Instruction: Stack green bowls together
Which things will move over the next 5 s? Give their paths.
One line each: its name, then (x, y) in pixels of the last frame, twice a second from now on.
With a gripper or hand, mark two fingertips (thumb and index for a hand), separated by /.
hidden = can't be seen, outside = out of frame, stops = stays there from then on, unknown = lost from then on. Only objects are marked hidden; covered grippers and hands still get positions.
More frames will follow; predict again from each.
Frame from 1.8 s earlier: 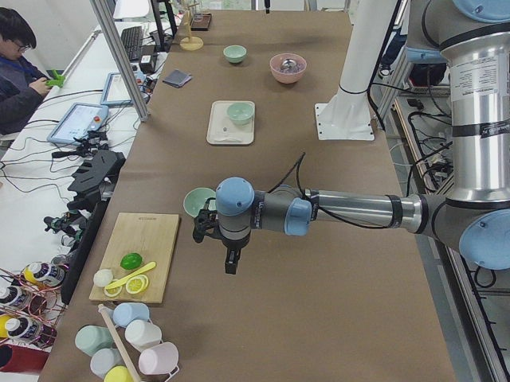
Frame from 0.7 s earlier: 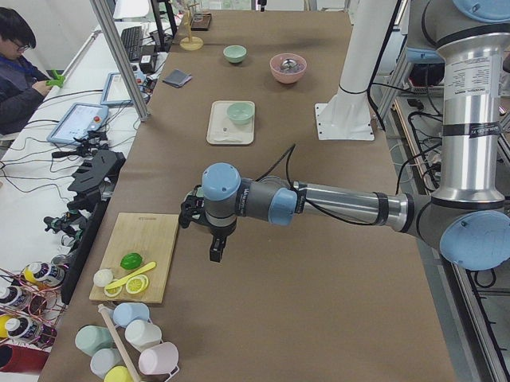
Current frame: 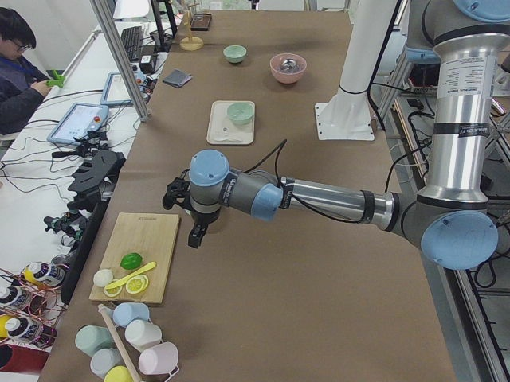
green bowl: hidden hidden (200, 203) (200, 203) (200, 203) (200, 203) (200, 203) (203, 191) (210, 165) (216, 139) (226, 115)
hand on the left: outside outside (41, 79)/(44, 82) outside outside outside outside outside outside outside (37, 90)/(38, 101)
hand on the right: (47, 81)/(52, 87) (44, 80)/(51, 86) (42, 79)/(51, 86) (43, 78)/(51, 86) (44, 78)/(50, 85) (44, 79)/(50, 86) (44, 79)/(50, 86) (43, 79)/(49, 86) (38, 76)/(45, 86) (34, 74)/(41, 85) (30, 73)/(39, 84)
robot's left gripper: (199, 245)/(210, 220) (173, 233)/(189, 210) (177, 221)/(192, 200) (189, 224)/(199, 204) (194, 227)/(202, 208) (193, 224)/(200, 208) (195, 220)/(198, 212) (196, 217)/(197, 214) (197, 203)/(198, 202) (208, 159)/(208, 158) (229, 124)/(229, 123)
robot's right gripper: (251, 5)/outside (245, 9)/(241, 1) (240, 18)/(236, 10) (239, 22)/(237, 14) stops

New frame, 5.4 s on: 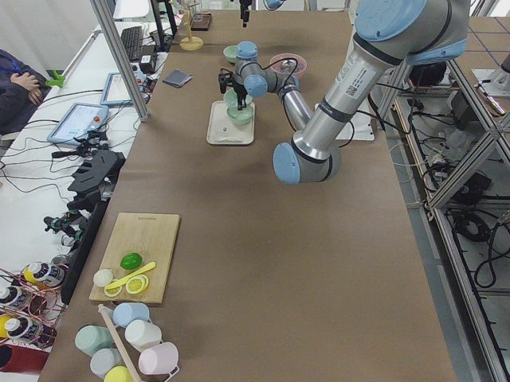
green bowl: (237, 99) (240, 104) (240, 107) stops
hand on the right: (28, 73)/(39, 83) (30, 76)/(40, 86) (31, 77)/(40, 86) (31, 77)/(40, 87) (31, 77)/(41, 87) (32, 77)/(41, 87) (32, 77)/(41, 87) (33, 78)/(41, 87) (34, 79)/(42, 88) stops
robot's left gripper: (239, 111)/(239, 110) (242, 114)/(242, 113) (241, 117)/(241, 117) (239, 120)/(239, 120) (239, 121)/(239, 120) (239, 120)/(239, 120) (240, 121)/(239, 116) (238, 121)/(238, 108) (223, 137)/(227, 121) (192, 200)/(202, 178) (199, 250)/(209, 223)
robot's right gripper: (241, 24)/(239, 16) (241, 24)/(239, 16) (241, 24)/(239, 16) (241, 23)/(238, 16) (241, 23)/(238, 16) (241, 23)/(238, 16) (241, 24)/(238, 16) (241, 24)/(239, 17) (240, 25)/(238, 18) (241, 31)/(240, 24) (235, 38)/(234, 32)

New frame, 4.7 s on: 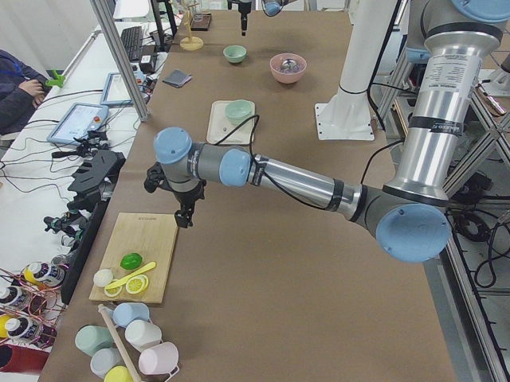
green bowl: (234, 54) (234, 54) (235, 54) (235, 54) (233, 54) (223, 53) (223, 68) (229, 85) (236, 102) (240, 106) (239, 106)
hand on the left: (41, 95)/(39, 106) (41, 95)/(39, 106) (41, 95)/(39, 106) (41, 95)/(39, 106) (41, 95)/(39, 106) (41, 95)/(39, 106) (43, 94)/(40, 103) (43, 94)/(41, 102) (43, 93)/(41, 101) (40, 89)/(42, 98) (38, 81)/(41, 86)
hand on the right: (36, 80)/(43, 90) (37, 81)/(44, 91) (37, 81)/(45, 91) (36, 80)/(45, 91) (36, 79)/(45, 91) (35, 79)/(45, 91) (38, 81)/(47, 91) (38, 82)/(46, 93) (37, 83)/(46, 93) (53, 70)/(61, 65) (58, 75)/(63, 79)
robot's left gripper: (190, 226)/(201, 202) (206, 254)/(216, 226) (211, 255)/(221, 227) (212, 256)/(221, 228) (212, 257)/(221, 229) (217, 267)/(225, 238) (224, 278)/(231, 248) stops
robot's right gripper: (240, 33)/(239, 26) (233, 42)/(233, 36) (234, 45)/(234, 40) (235, 46)/(235, 43) (233, 45)/(233, 45) (223, 44)/(224, 44) (224, 56)/(224, 56) (231, 77)/(232, 77) (239, 92)/(239, 92) (242, 96)/(243, 96) (242, 97)/(242, 97)

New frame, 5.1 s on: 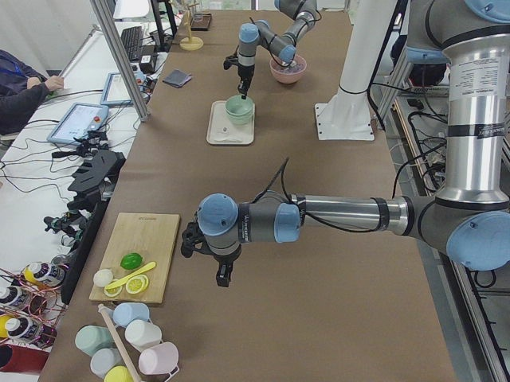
long reacher with green handle: (73, 60) (64, 58) (55, 55) (46, 53) (43, 51) (40, 51) (37, 53) (33, 55) stops
hand on the left: (37, 79)/(41, 84) (39, 67)/(43, 73) (42, 56)/(45, 62) (44, 44)/(48, 51) (40, 41)/(45, 48) (36, 39)/(42, 47) (30, 41)/(37, 49) (24, 43)/(32, 51) (18, 45)/(27, 53) stops
robot's left gripper: (227, 279)/(233, 250) (227, 279)/(233, 250) (227, 279)/(233, 249) (227, 279)/(233, 249) (226, 282)/(233, 253) (224, 290)/(231, 261) (225, 288)/(232, 259) (225, 285)/(232, 255) (226, 286)/(233, 256) (226, 286)/(233, 257) (228, 288)/(235, 259)
robot's right gripper: (242, 97)/(242, 97) (242, 97)/(242, 97) (241, 97)/(241, 97) (240, 98)/(241, 97) (237, 99)/(240, 94) (224, 80)/(229, 71) (225, 45)/(226, 36) (239, 17)/(238, 9) (258, 7)/outside (263, 7)/outside (263, 7)/outside

